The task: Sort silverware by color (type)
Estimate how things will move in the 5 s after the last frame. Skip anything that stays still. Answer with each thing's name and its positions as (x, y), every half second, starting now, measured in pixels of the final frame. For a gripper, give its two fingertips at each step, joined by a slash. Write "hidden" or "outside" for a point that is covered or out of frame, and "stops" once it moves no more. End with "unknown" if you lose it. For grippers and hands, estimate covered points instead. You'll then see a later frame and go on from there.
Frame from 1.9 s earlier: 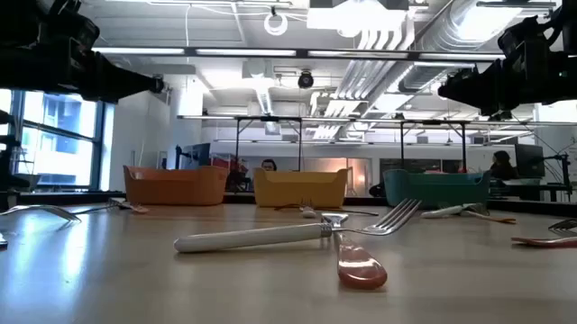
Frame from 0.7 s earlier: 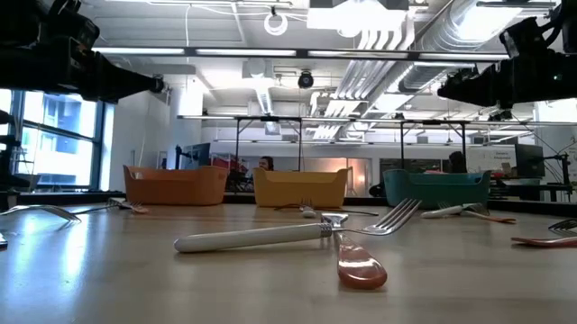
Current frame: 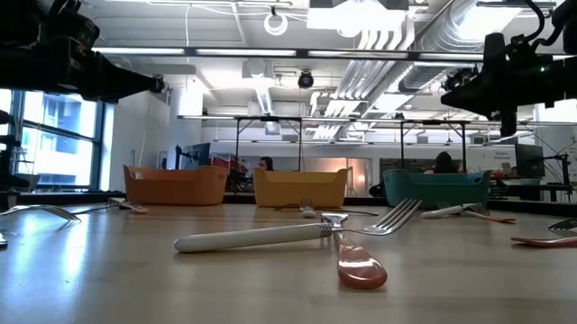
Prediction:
dark metal fork: (326, 210) (326, 210) (326, 210) (326, 210) (326, 210) (326, 210) (327, 206) (336, 182) (390, 153) (423, 136) hidden
robot's right gripper: (442, 99)/(442, 99) (446, 68)/(446, 68) (412, 89)/(412, 89) (362, 123)/(362, 123) (319, 185)/(325, 185) (318, 216)/(321, 214) (325, 218)/(325, 218) (334, 179)/(334, 179) (409, 115)/(409, 115) (424, 155)/(424, 155) (421, 180)/(421, 180)

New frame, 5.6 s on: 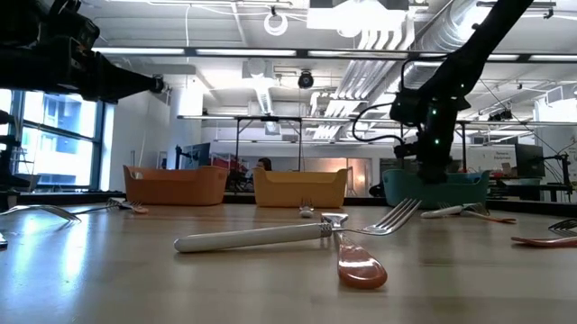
robot's left gripper: (157, 84)/(157, 84) (157, 84)/(157, 84) (157, 84)/(157, 84) (158, 81)/(158, 81) (156, 85)/(156, 85) (149, 85)/(149, 85) (151, 75)/(151, 75) (148, 16)/(148, 16) (187, 97)/(187, 97) (177, 104)/(177, 104) (147, 131)/(147, 131)
robot's right gripper: (427, 193)/(427, 193) (416, 185)/(416, 184) (424, 182)/(425, 178) (378, 134)/(378, 134) (338, 93)/(338, 93) (326, 82)/(326, 82) (324, 76)/(324, 76) stops

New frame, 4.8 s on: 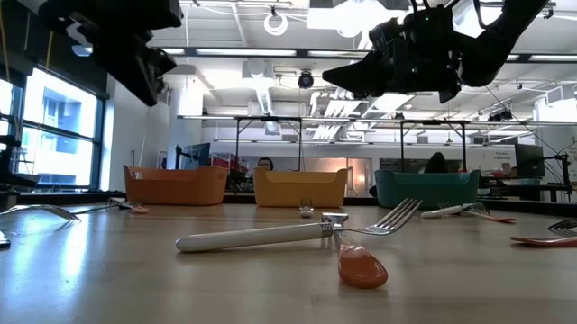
pink-handled fork: (129, 206) (129, 206) (129, 206) (130, 204) (132, 200) (145, 192) (198, 172) (251, 152) (283, 140) hidden hidden
robot's left gripper: (154, 106)/(154, 106) (140, 174)/(138, 174) (146, 201)/(135, 202) (148, 211)/(135, 213) (141, 212)/(136, 213) (154, 194)/(154, 194) (253, 120)/(253, 120) (294, 85)/(294, 85) (310, 138)/(310, 138) (309, 160)/(310, 160) (313, 144)/(314, 144)

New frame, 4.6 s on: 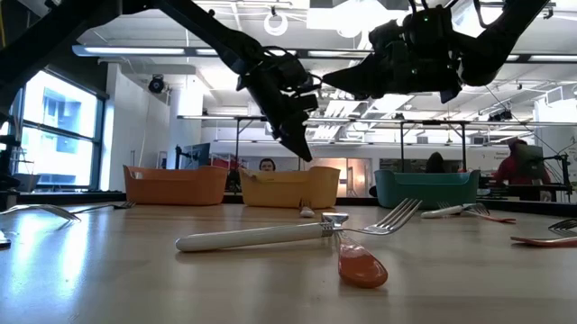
robot's left gripper: (308, 160)/(309, 160) (311, 138)/(311, 138) (270, 101)/(270, 101) (224, 90)/(224, 90) (212, 83)/(212, 83) (211, 73)/(211, 73) (210, 71)/(210, 71) (213, 80)/(213, 80) (212, 109)/(212, 109) (209, 118)/(209, 118) (207, 121)/(207, 121)
robot's right gripper: (324, 79)/(324, 79) (324, 82)/(324, 82) (326, 88)/(326, 88) (326, 88)/(326, 88) (326, 88)/(326, 88) (328, 93)/(328, 93) (328, 92)/(328, 92) (311, 135)/(311, 135) (318, 172)/(318, 172) (331, 180)/(331, 180) (343, 157)/(343, 157)

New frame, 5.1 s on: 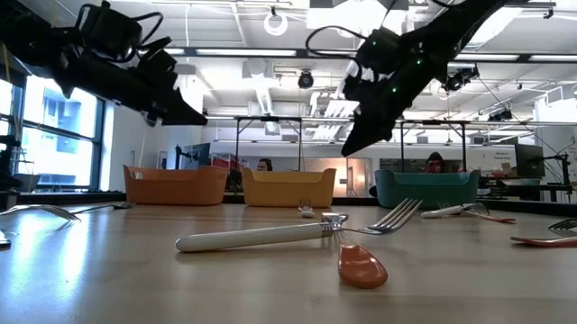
white-handled fork: (453, 211) (453, 211) (453, 211) (456, 212) (461, 211) (414, 173) (363, 90) (330, 41) (327, 43) (310, 55) (235, 107)
robot's left gripper: (209, 122)/(209, 122) (197, 143)/(197, 143) (196, 141)/(196, 141) (196, 141)/(196, 141) (196, 141)/(196, 141) (213, 102)/(213, 102) (272, 80)/(273, 73) (325, 61)/(327, 48) (344, 47)/(345, 42) (314, 78)/(314, 78) (201, 124)/(200, 125)
robot's right gripper: (343, 154)/(343, 154) (418, 184)/(418, 184) (449, 201)/(439, 197) (454, 220)/(446, 218) (442, 213)/(441, 213) (395, 166)/(395, 166) (331, 67)/(331, 68) (331, 32)/(331, 33) (331, 30)/(331, 30) (330, 36)/(331, 45) (331, 48)/(331, 51)

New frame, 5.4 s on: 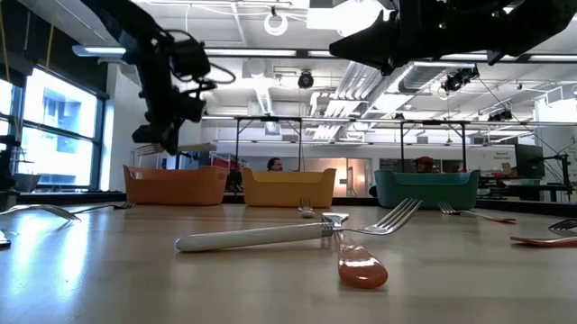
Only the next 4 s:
white-handled fork: (176, 148) (172, 161) (169, 171) hidden hidden hidden hidden hidden hidden
robot's left gripper: (176, 153)/(175, 153) (175, 172)/(173, 174) (175, 172)/(173, 175) (176, 167)/(174, 170) (202, 133)/(202, 133) (223, 113)/(223, 113) (206, 116)/(206, 116) stops
robot's right gripper: (331, 49)/(331, 50) (331, 51)/(331, 51) (331, 51)/(331, 51) (331, 53)/(331, 53) (331, 55)/(331, 55) (332, 57)/(332, 57) (334, 70)/(334, 70) (346, 103)/(346, 104) (364, 137)/(368, 140)

